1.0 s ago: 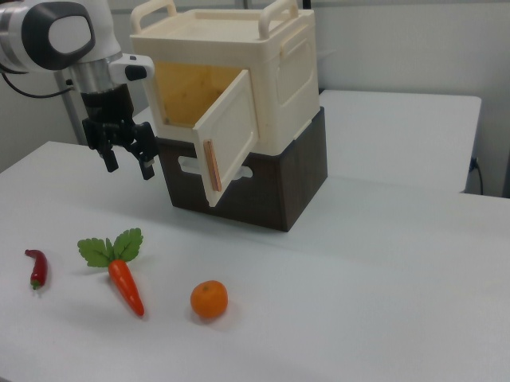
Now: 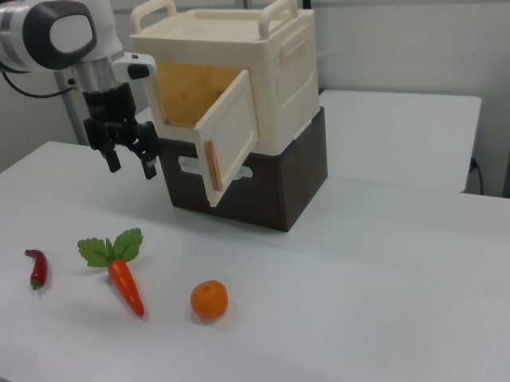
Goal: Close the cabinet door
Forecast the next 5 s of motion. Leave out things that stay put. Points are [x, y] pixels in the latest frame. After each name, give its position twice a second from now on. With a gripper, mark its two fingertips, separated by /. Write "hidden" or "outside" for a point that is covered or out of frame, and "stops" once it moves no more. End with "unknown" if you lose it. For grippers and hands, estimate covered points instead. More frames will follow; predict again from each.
cream cabinet door with orange handle: [228, 135] [228, 135] [228, 135] [228, 135] [228, 135] [228, 135] [228, 135] [225, 134] [214, 134] [206, 119] [200, 103]
gripper: [151, 177]/[118, 171] [142, 181]/[132, 180] [140, 181]/[140, 181] [151, 156]/[151, 156] [165, 106]/[165, 106] [208, 79]/[207, 79] [243, 101]/[242, 101] [241, 112]/[240, 112] [226, 105]/[226, 105] [218, 93]/[218, 93] [223, 82]/[223, 81]

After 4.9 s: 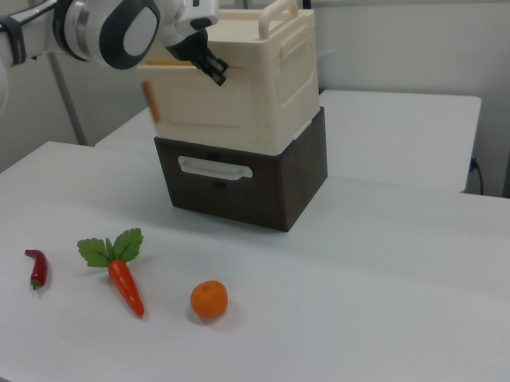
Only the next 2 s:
gripper: [222, 82]/[222, 81] [223, 82]/[223, 82] [201, 114]/[200, 113] [155, 155]/[153, 155] [154, 168]/[139, 166]

